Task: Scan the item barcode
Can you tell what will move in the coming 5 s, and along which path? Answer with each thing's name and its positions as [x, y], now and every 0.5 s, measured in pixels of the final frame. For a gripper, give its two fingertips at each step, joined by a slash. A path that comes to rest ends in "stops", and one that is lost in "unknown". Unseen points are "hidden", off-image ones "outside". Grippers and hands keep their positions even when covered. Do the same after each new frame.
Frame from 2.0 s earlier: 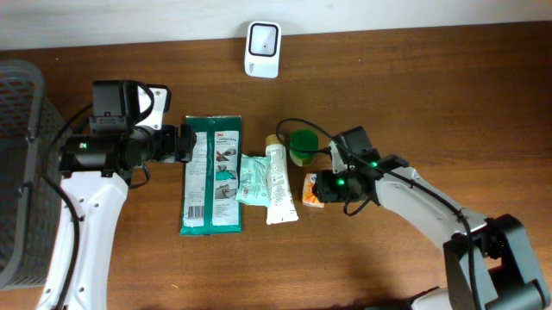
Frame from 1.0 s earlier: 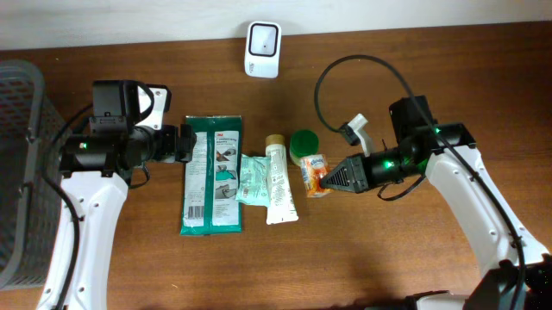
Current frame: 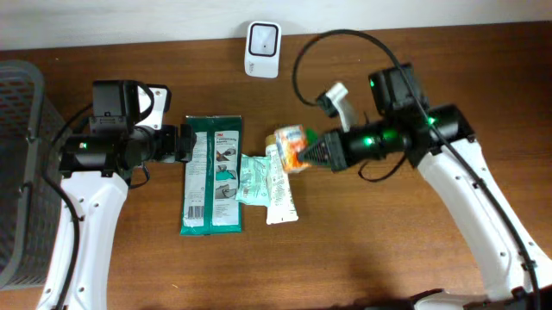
small orange tissue pack: [292, 149] hidden hidden [266, 28] [314, 33] [423, 138] [427, 144] [427, 159] [427, 159] hidden [427, 159]
right gripper: [298, 156]/[302, 152] [266, 10]/[271, 10] [266, 18]/[271, 19] [266, 26]/[272, 28] [313, 40]/[318, 38] [424, 134]/[429, 139] [428, 139]/[433, 145] [418, 147]/[438, 157] [323, 121]/[355, 124] [298, 131]/[321, 133] [289, 143]/[317, 138]

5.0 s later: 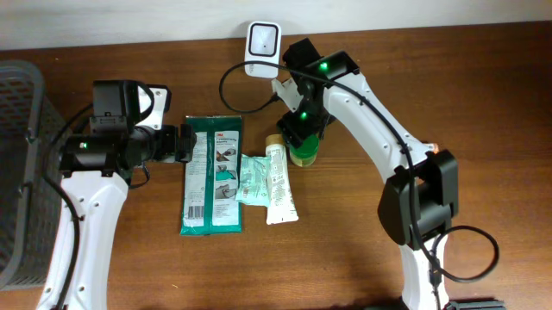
green-lidded jar: [304, 147] [314, 147] [325, 147] [333, 147] [333, 147] [329, 145] stops
right gripper: [289, 143]/[317, 138] [298, 136]/[331, 141] [308, 130]/[345, 145] [316, 123]/[358, 136] [318, 141]/[349, 137] [316, 139]/[345, 142] [311, 125]/[352, 133] [309, 119]/[355, 131] [309, 126]/[349, 144] [310, 132]/[343, 153] [314, 137]/[343, 140]

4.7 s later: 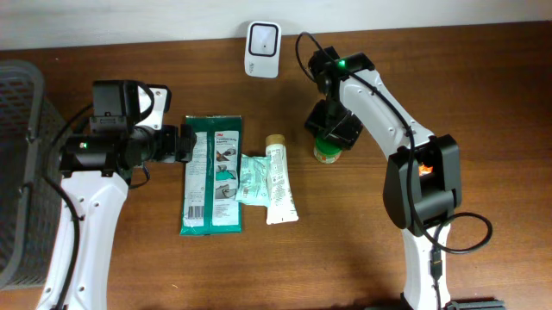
green-lidded jar: [328, 145] [328, 143] [330, 144] [309, 143] [284, 140] [282, 133] [311, 96] [257, 22] [256, 25] [263, 40] [357, 51]
right gripper: [313, 133]/[342, 147] [312, 136]/[346, 139] [310, 133]/[350, 144] [299, 132]/[324, 149] [280, 125]/[299, 151] [278, 118]/[296, 145] [304, 85]/[324, 100] [247, 22]/[269, 21] [247, 27]/[268, 23] [255, 42]/[274, 37] [344, 44]/[370, 50]

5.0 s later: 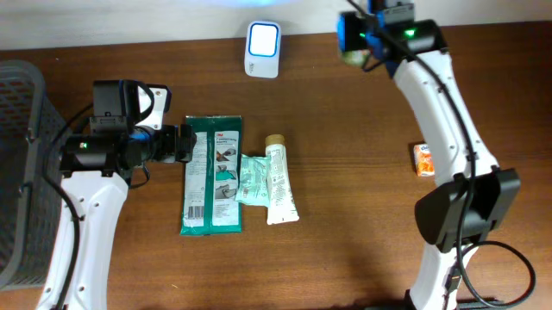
green-lidded jar: [354, 48] [393, 91] [406, 116] [406, 122] stops
white tube with gold cap: [279, 180] [279, 180] [279, 180] [279, 180] [279, 180] [275, 180] [296, 166] [316, 171] [318, 144] [317, 107] [317, 84]
right gripper: [342, 41]/[367, 47] [381, 86]/[406, 90] [393, 110]/[423, 114] [357, 113]/[381, 117] [292, 166]/[307, 165] [269, 192]/[282, 191] [296, 184]/[308, 180] [310, 183]/[327, 176] [309, 154]/[323, 148] [306, 116]/[316, 112] [288, 61]/[295, 59]

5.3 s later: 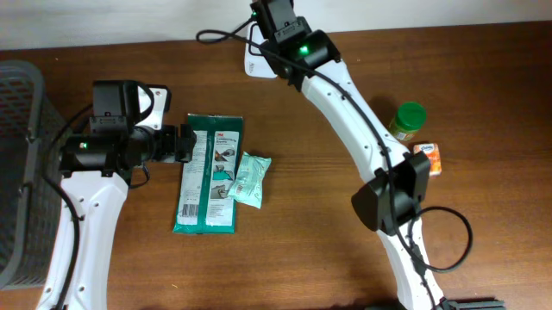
white tube with gold cap: hidden [283, 52] [286, 50] [329, 97] [372, 145] [386, 156] [392, 159] stops
small mint-green wipes packet: [250, 180] [250, 180] [250, 180] [250, 180] [250, 180] [250, 180] [250, 180] [250, 180] [251, 179] [255, 178] [261, 176]
right gripper: [264, 12]/[270, 10] [283, 49]/[289, 53] [286, 47]/[292, 52] [326, 94]/[333, 97] [365, 141]/[374, 142] [317, 146]/[329, 149] [248, 140]/[262, 146] [265, 144]/[279, 146] [281, 147]/[295, 145] [280, 153]/[292, 150] [269, 161]/[277, 159]

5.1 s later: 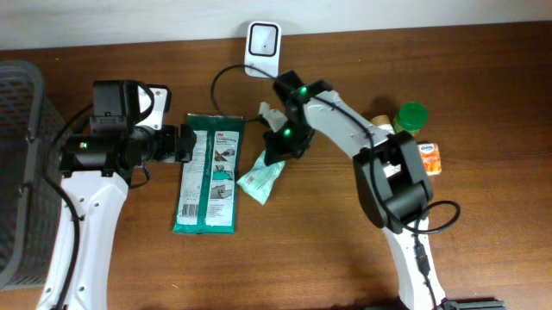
small mint-green wipes packet: [262, 176] [273, 171] [284, 166] [294, 155] [298, 123] [299, 97] [263, 2] [266, 10] [266, 10] [316, 84] [346, 127]
right gripper: [267, 163]/[273, 161] [276, 162]/[283, 161] [286, 162]/[292, 160] [295, 155]/[301, 154] [302, 125]/[306, 123] [304, 102]/[308, 99] [267, 6]/[273, 4] [267, 12]/[273, 12] [267, 12]/[273, 12] [321, 78]/[327, 79] [353, 118]/[360, 120]

